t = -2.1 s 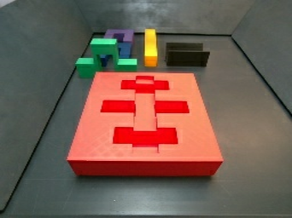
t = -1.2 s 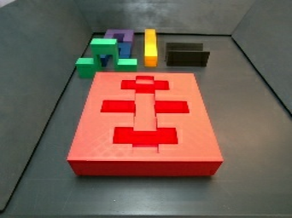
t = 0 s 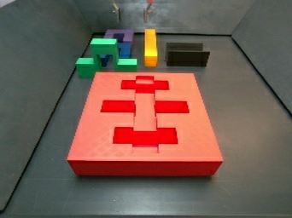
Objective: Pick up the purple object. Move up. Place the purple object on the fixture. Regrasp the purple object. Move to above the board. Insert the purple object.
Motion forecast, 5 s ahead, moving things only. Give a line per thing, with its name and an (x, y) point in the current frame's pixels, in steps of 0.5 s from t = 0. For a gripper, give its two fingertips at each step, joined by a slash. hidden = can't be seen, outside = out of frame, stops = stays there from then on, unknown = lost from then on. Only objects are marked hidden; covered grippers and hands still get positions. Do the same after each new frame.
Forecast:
gripper: (145, 20)/(120, 20) (141, 25)/(117, 25) (139, 33)/(115, 33) (137, 35)/(114, 36) (142, 35)/(118, 36) (140, 36)/(116, 36) (140, 37)/(117, 37) (139, 41)/(116, 41) (132, 42)/(122, 42) (131, 42)/(120, 42) (129, 42)/(119, 41)

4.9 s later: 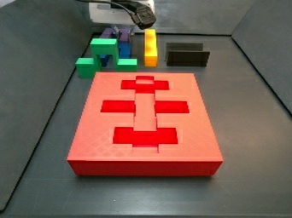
purple U-shaped block: (115, 36) (116, 32) (114, 24) (130, 10) (145, 1) (159, 6) (171, 14) (176, 18) (181, 18) (190, 23) (192, 32)
gripper: (129, 42)/(119, 41) (130, 41)/(120, 40) (129, 26)/(118, 26) (147, 12)/(135, 12) (163, 2)/(150, 2) outside/(165, 1) (193, 13)/(179, 16) (197, 14)/(182, 16) (202, 15)/(188, 15) (212, 15)/(197, 17) (213, 24)/(199, 26)

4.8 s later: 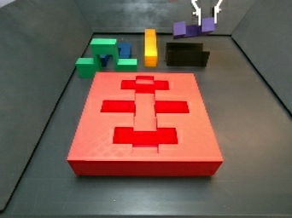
purple U-shaped block: (193, 29) (190, 36) (188, 42) stops
gripper: (214, 22)/(200, 24) (210, 27)/(196, 29) (209, 38)/(196, 39) (217, 37)/(187, 39) (225, 31)/(193, 31) (229, 28)/(196, 31) (232, 24)/(200, 28) (235, 21)/(202, 26) (228, 32)/(197, 37) (219, 38)/(189, 42) (218, 38)/(188, 42)

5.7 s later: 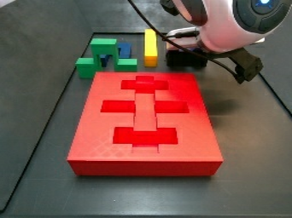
purple U-shaped block: (188, 45) (188, 45) (188, 44) (188, 44) (192, 39) hidden hidden hidden hidden hidden (121, 11)
gripper: (215, 41)/(186, 45) (208, 41)/(195, 43) (208, 38)/(195, 40) (208, 39)/(195, 40) (212, 31)/(199, 33) outside outside outside outside outside outside

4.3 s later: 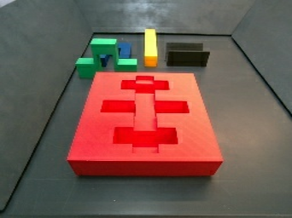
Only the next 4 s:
purple U-shaped block: hidden (116, 0) (128, 26) (137, 71) (142, 99) (144, 110) (146, 115) (145, 122) (145, 128)
gripper: outside outside outside (180, 58)/(149, 60) (183, 90)/(156, 90) (181, 105)/(155, 105) (183, 105)/(157, 105) (182, 110)/(157, 110) (178, 126)/(155, 126)

